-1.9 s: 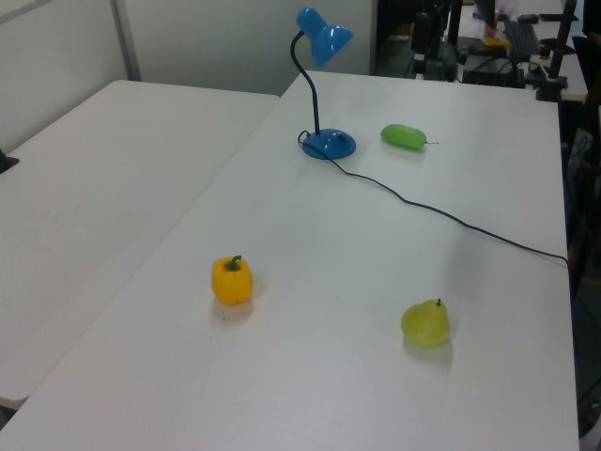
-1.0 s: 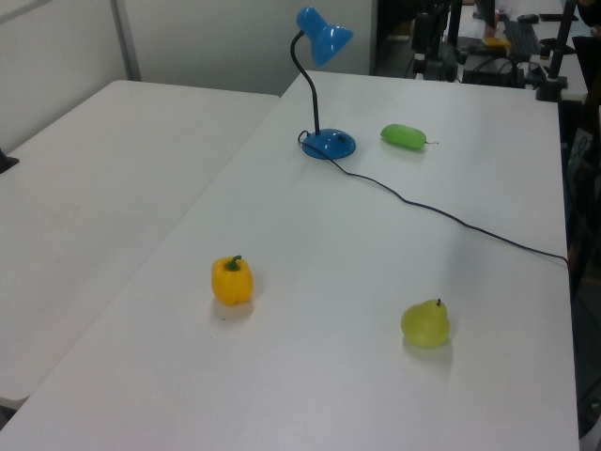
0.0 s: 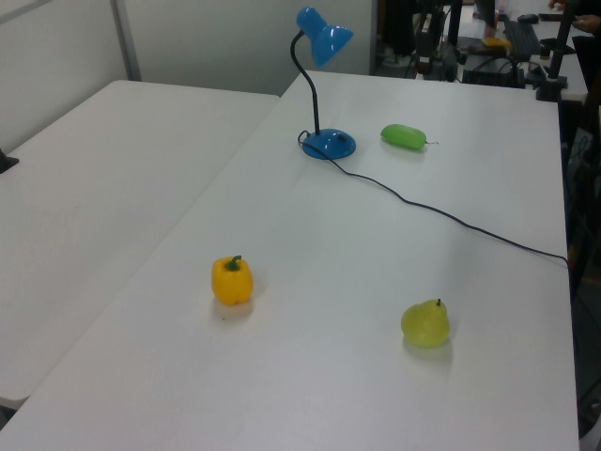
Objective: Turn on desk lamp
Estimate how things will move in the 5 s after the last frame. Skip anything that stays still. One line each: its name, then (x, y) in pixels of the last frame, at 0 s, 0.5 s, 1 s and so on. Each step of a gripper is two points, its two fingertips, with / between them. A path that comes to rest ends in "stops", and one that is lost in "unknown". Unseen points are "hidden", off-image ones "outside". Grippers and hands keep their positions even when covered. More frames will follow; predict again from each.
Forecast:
gripper: (424, 72)/(424, 74) (424, 74)/(424, 75) (415, 96)/(414, 97) (399, 115)/(398, 115) (373, 117)/(372, 118) (360, 110)/(360, 110) (355, 113)/(354, 114) (350, 122)/(349, 122) (344, 129)/(344, 129) (339, 134)/(339, 134) (339, 134)/(339, 134)

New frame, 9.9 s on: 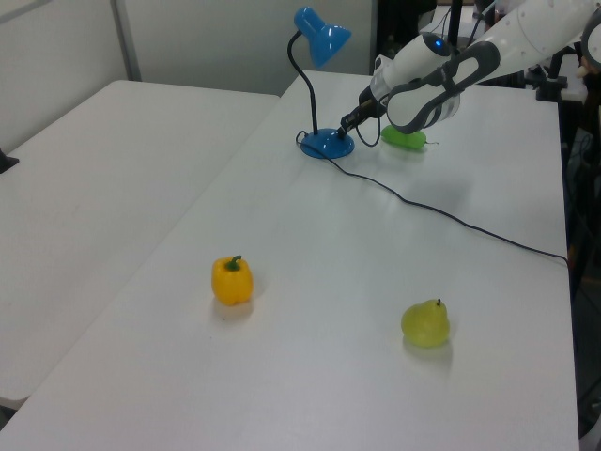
gripper: (341, 133)/(340, 133) (339, 130)/(339, 130) (338, 131)/(338, 131) (338, 132)/(338, 132) (338, 133)/(338, 133) (337, 127)/(337, 127) (367, 130)/(360, 134) (436, 92)/(422, 103) (480, 46)/(468, 55) (456, 45)/(442, 56) (428, 62)/(420, 77)

